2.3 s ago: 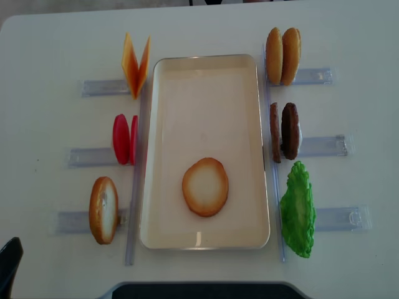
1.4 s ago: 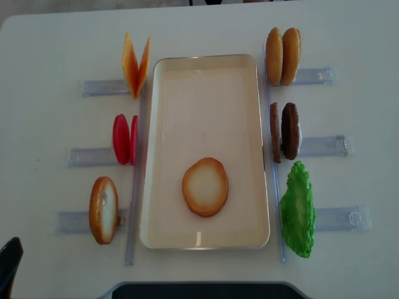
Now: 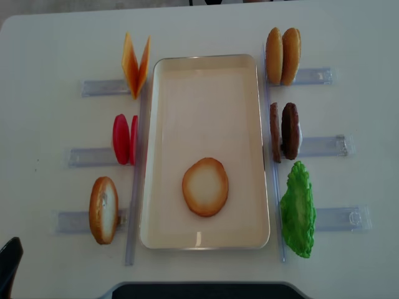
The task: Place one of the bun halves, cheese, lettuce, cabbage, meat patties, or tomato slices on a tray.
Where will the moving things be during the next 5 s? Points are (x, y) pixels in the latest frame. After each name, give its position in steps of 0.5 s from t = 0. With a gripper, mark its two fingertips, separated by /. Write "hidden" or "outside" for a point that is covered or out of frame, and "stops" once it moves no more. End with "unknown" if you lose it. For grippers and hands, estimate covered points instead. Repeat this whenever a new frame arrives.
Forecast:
green lettuce leaf: (297, 203) (297, 203) (297, 203) (297, 203) (297, 203) (297, 203) (297, 203) (297, 203) (297, 203) (295, 203) (290, 198)
right gripper: outside outside outside (383, 181)/(398, 189) (355, 197)/(376, 205) (315, 197)/(337, 204) (283, 188)/(305, 194) (281, 189)/(304, 195) (279, 191)/(302, 197) (286, 195)/(295, 198) (285, 188)/(290, 190)

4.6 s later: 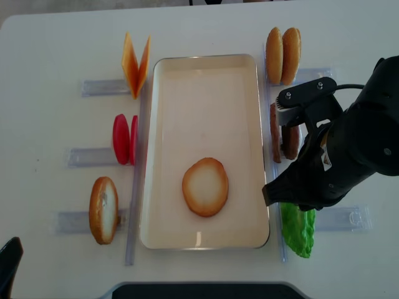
green lettuce leaf: (294, 203) (288, 196) (282, 190) (279, 185) (266, 167) (245, 143) (220, 144) (201, 150) (187, 169) (183, 181) (179, 177)
right gripper: (289, 196)/(293, 197) (284, 185)/(288, 187) (279, 175)/(284, 177) (276, 168)/(280, 170) (266, 152)/(270, 155) (248, 130)/(252, 134) (228, 128)/(231, 133) (209, 134)/(212, 139) (193, 153)/(196, 158) (186, 165)/(190, 170) (185, 161)/(189, 165)

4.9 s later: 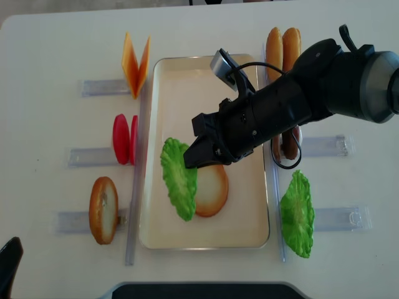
green lettuce leaf: (179, 178) (180, 170) (181, 174) (182, 179) (184, 184) (187, 185) (190, 185) (193, 184) (198, 182) (201, 182) (203, 184)
right gripper: (185, 162)/(188, 167) (189, 153)/(193, 158) (188, 158)/(192, 163) (188, 162)/(191, 167) (188, 168)/(192, 173) (192, 169)/(196, 174) (195, 168)/(199, 173) (200, 166)/(203, 171) (206, 163)/(210, 169) (207, 162)/(218, 167) (204, 162)/(227, 165)

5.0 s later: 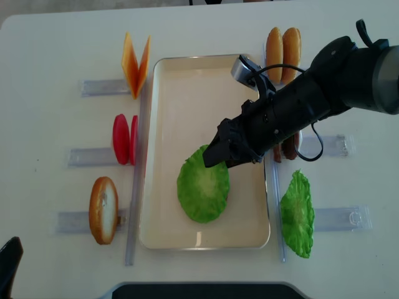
right gripper: (204, 162)/(227, 165) (224, 145)/(249, 148) (258, 119)/(283, 123) (302, 84)/(324, 90) outside outside outside outside outside outside outside

